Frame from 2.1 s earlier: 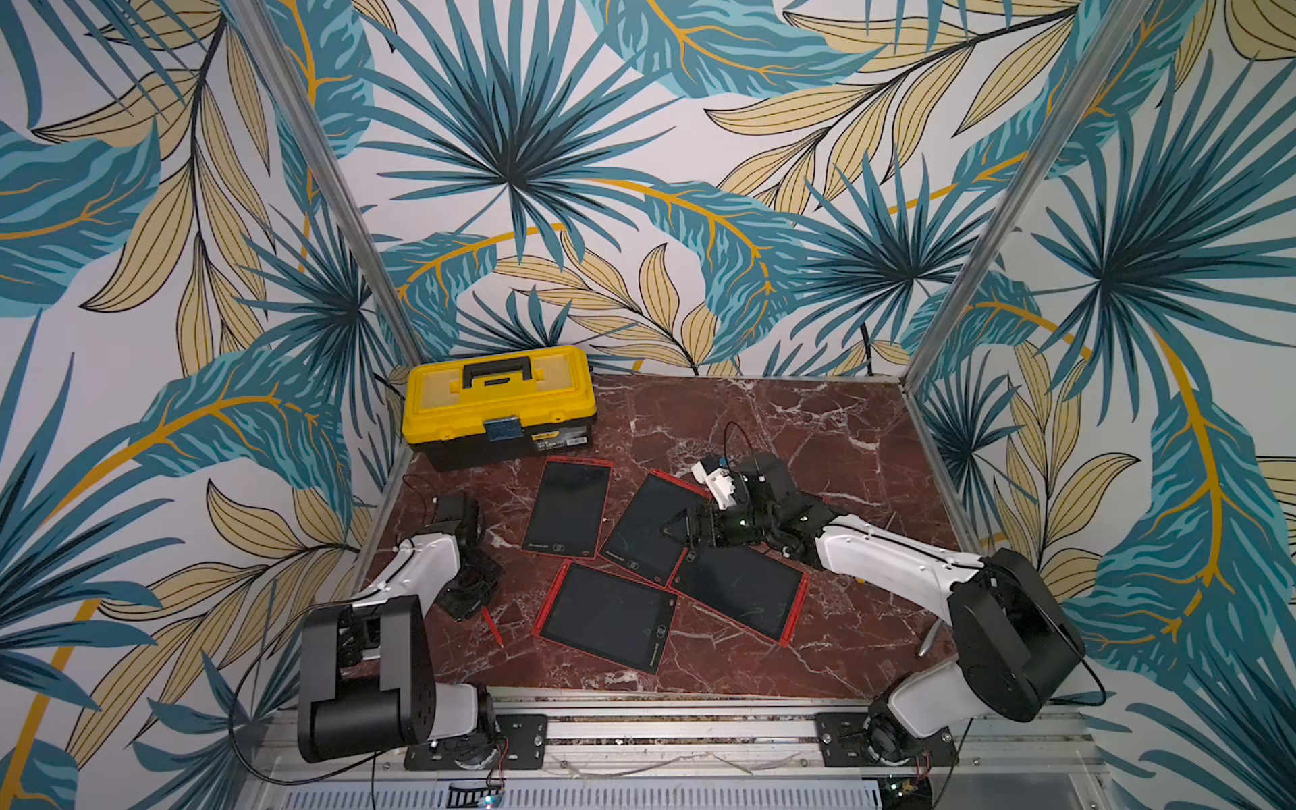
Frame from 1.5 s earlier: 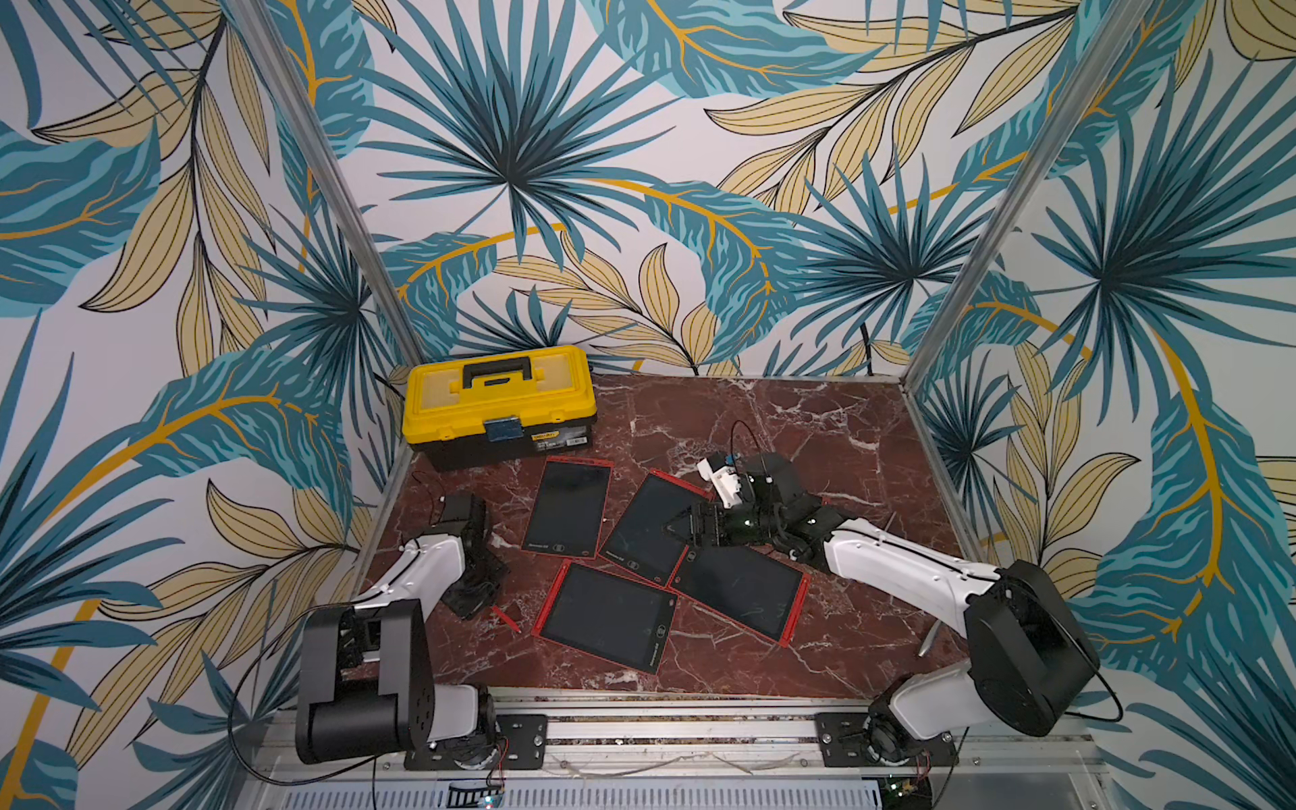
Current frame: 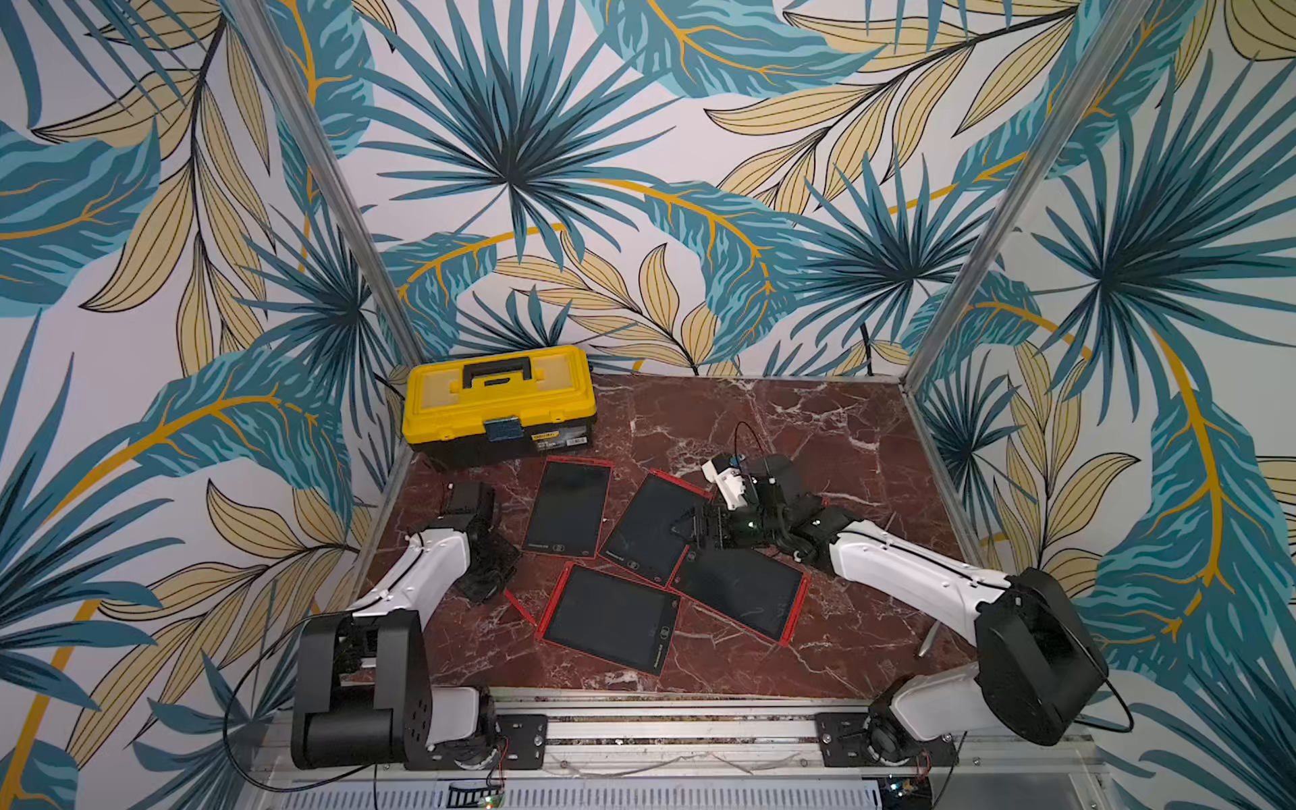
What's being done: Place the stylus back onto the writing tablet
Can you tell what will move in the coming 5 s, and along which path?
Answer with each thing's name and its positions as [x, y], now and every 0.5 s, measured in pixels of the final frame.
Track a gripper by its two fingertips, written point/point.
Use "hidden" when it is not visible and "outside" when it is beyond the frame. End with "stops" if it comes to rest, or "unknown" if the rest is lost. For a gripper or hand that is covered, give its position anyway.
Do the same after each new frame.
red stylus: [518, 607] [520, 609] [522, 612] [523, 611] [525, 609] [527, 605] [533, 583] [543, 537] [571, 486] [585, 470] [587, 470]
left gripper: [498, 599]/[510, 587] [503, 604]/[515, 592] [506, 607]/[518, 595] [507, 607]/[519, 595] [509, 605]/[521, 593] [511, 601]/[523, 589] [516, 580]/[527, 568] [524, 537]/[533, 524] [555, 488]/[563, 476] [571, 474]/[577, 462] [573, 476]/[579, 464]
right gripper: [670, 529]/[684, 543] [670, 529]/[684, 543] [670, 529]/[684, 543] [662, 534]/[676, 548] [635, 548]/[649, 563] [605, 556]/[620, 572] [606, 551]/[623, 567] [634, 537]/[650, 551] [644, 537]/[660, 551] [650, 537]/[666, 549] [654, 533]/[668, 545]

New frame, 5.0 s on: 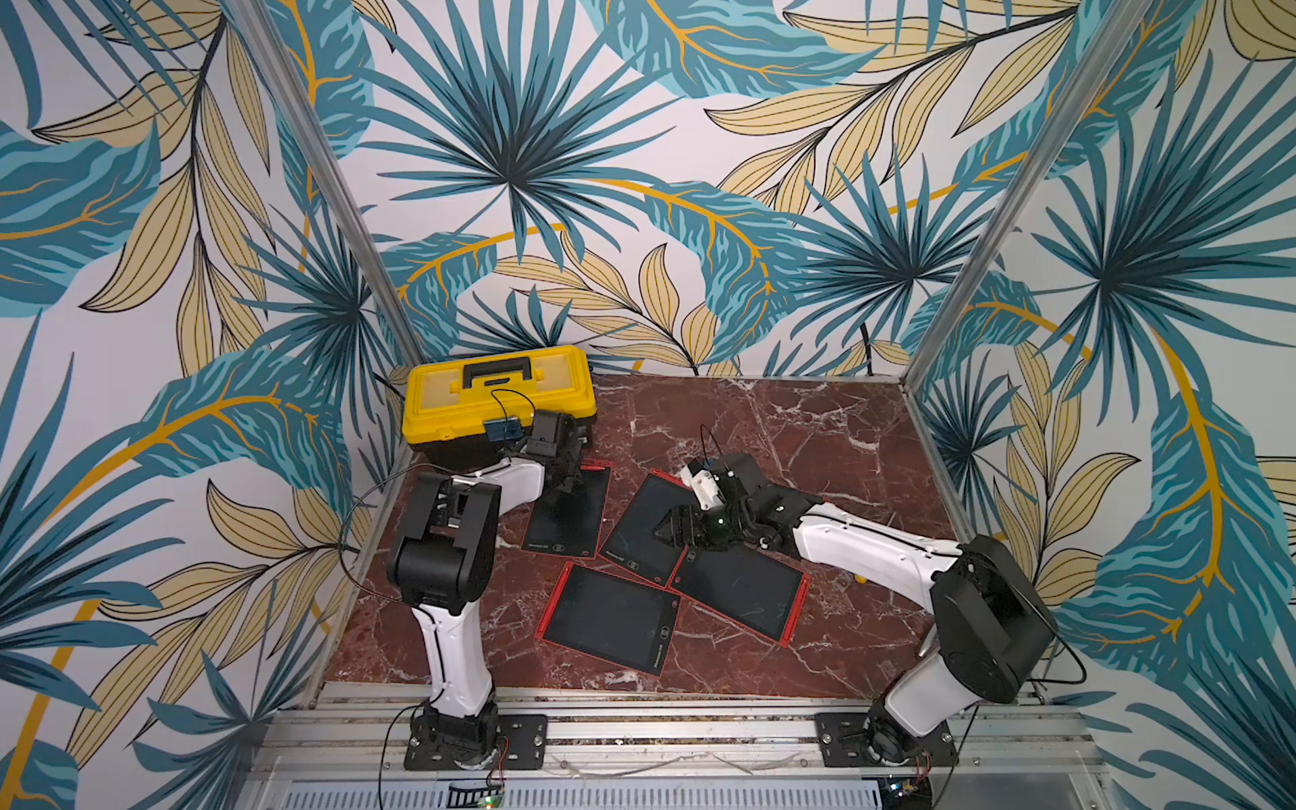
red stylus: [587, 470] [584, 465] [580, 464] [582, 465] [588, 467] [593, 469] [602, 473] [613, 478] stops
left gripper: [573, 476]/[579, 464] [556, 483]/[565, 468] [550, 504]/[563, 484] [551, 520]/[565, 497] [547, 525]/[561, 503] [544, 530]/[556, 508] [538, 534]/[550, 512] [530, 536]/[542, 515] stops
right gripper: [654, 533]/[668, 545] [629, 497]/[642, 510] [607, 475]/[619, 488] [599, 468]/[612, 480] [599, 465]/[612, 478] [599, 463]/[612, 475] [604, 462]/[616, 474] [612, 463]/[623, 475] [615, 468]/[625, 480] stops

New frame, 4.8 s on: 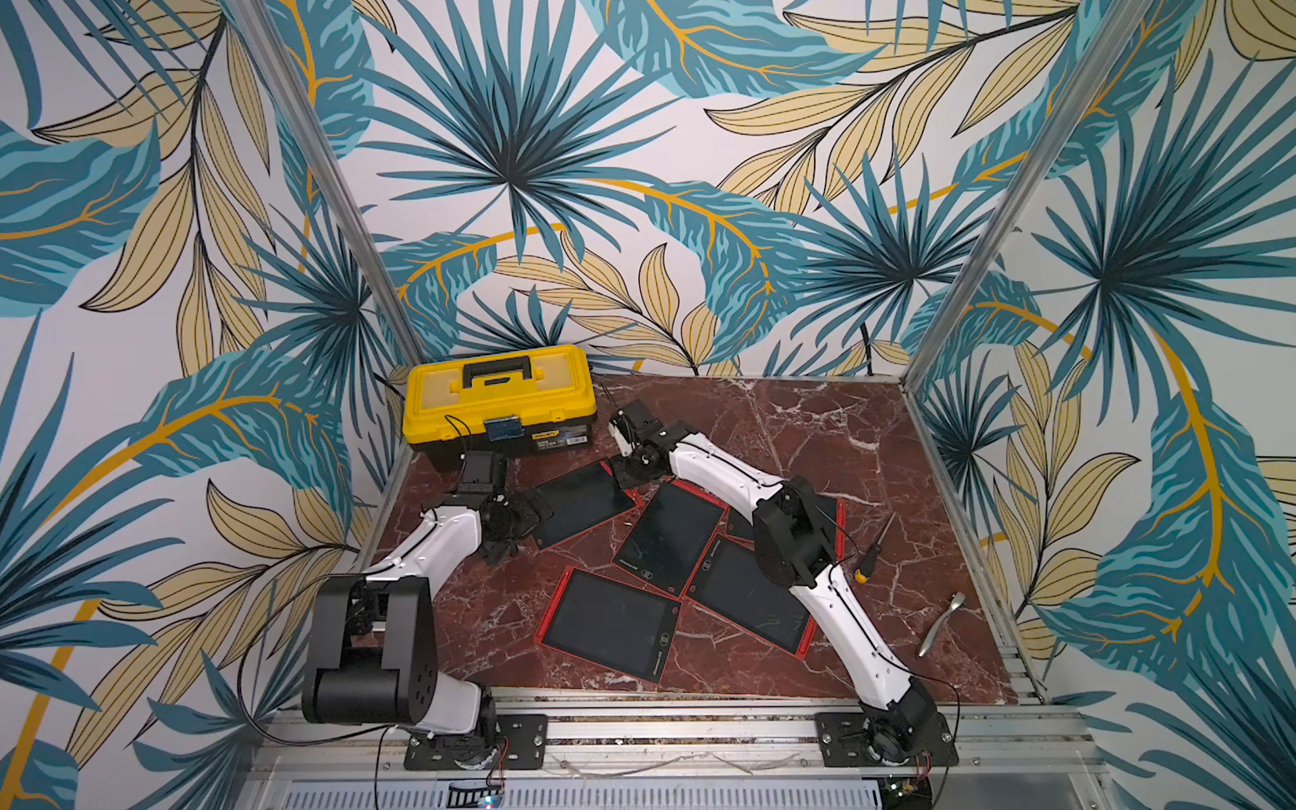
left gripper: [526, 537]/[539, 516] [529, 534]/[543, 511] [531, 529]/[544, 507] [540, 515]/[547, 492] [556, 499]/[555, 475] stops

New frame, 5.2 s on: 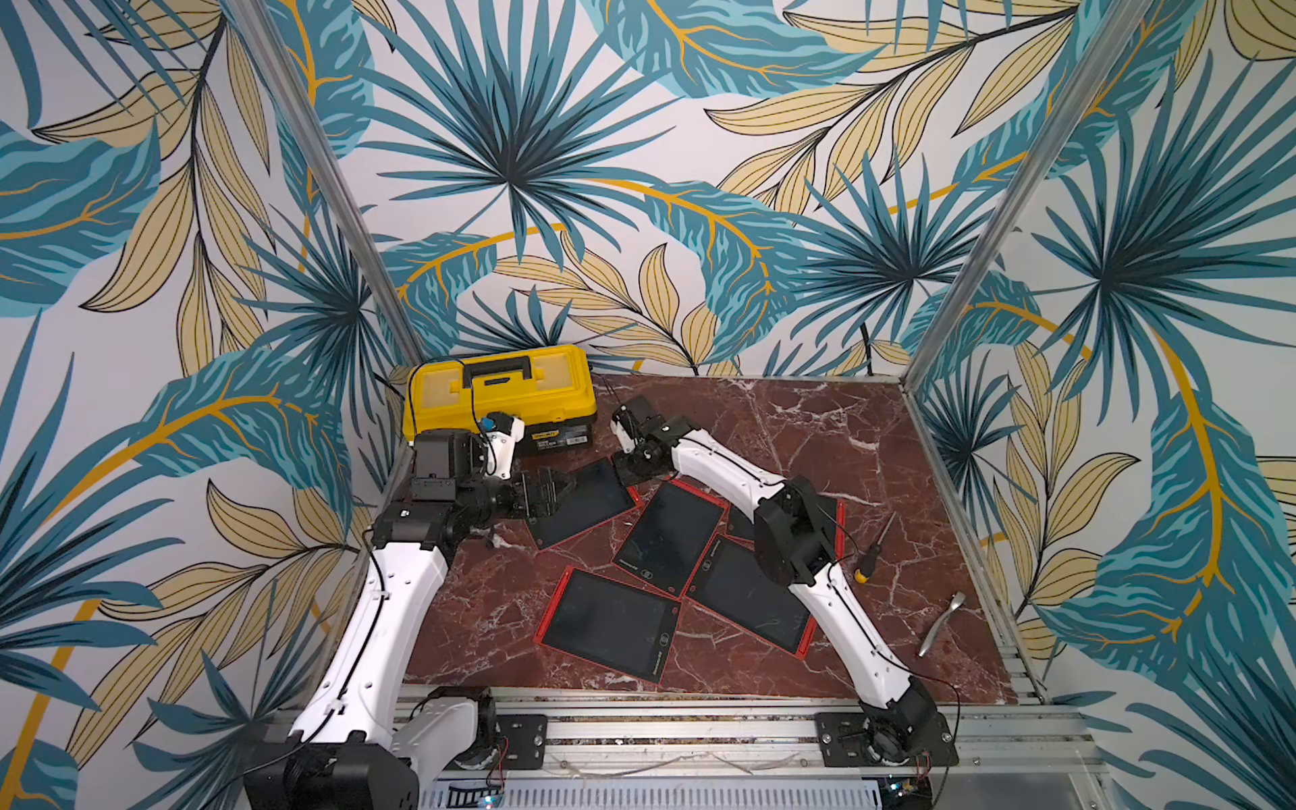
left gripper: [565, 500]/[563, 476] [567, 500]/[565, 478] [569, 500]/[567, 478] [572, 499]/[571, 479] [579, 497]/[580, 480] [600, 491]/[606, 478] [620, 484]/[632, 476] stops
right gripper: [616, 474]/[626, 486] [616, 478]/[626, 490] [618, 480]/[628, 492] [645, 472]/[656, 484] [669, 469]/[681, 482] [683, 487]/[695, 504] [698, 505]/[710, 525] stops

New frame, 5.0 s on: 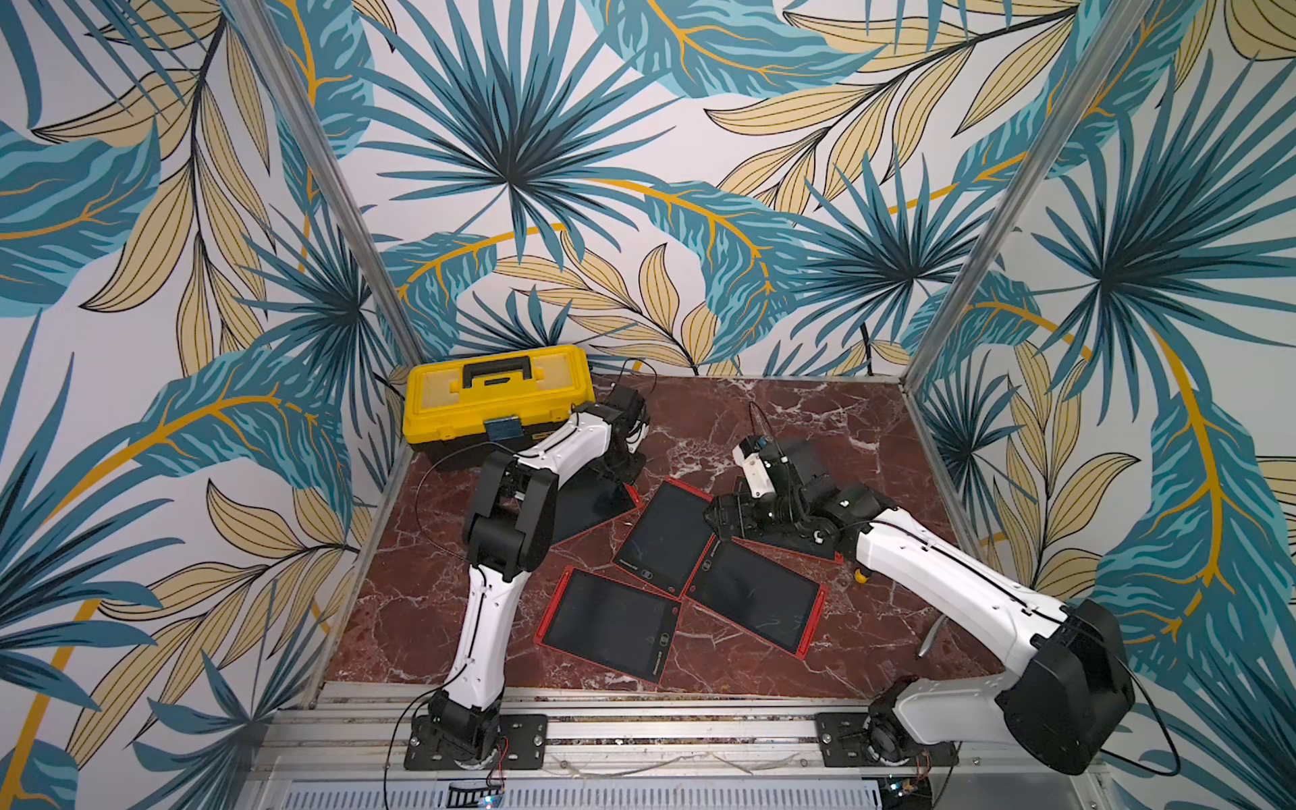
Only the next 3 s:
left gripper: [626, 482]/[638, 476] [627, 481]/[639, 476] [628, 480]/[640, 476] [620, 466]/[636, 464] [576, 483]/[593, 476] [516, 520]/[533, 504] [518, 526]/[531, 504]
right gripper: [705, 512]/[717, 533] [709, 511]/[718, 533] [713, 507]/[720, 531] [730, 493]/[731, 519] [768, 482]/[768, 507] [814, 474]/[818, 496] [830, 499]/[834, 523]

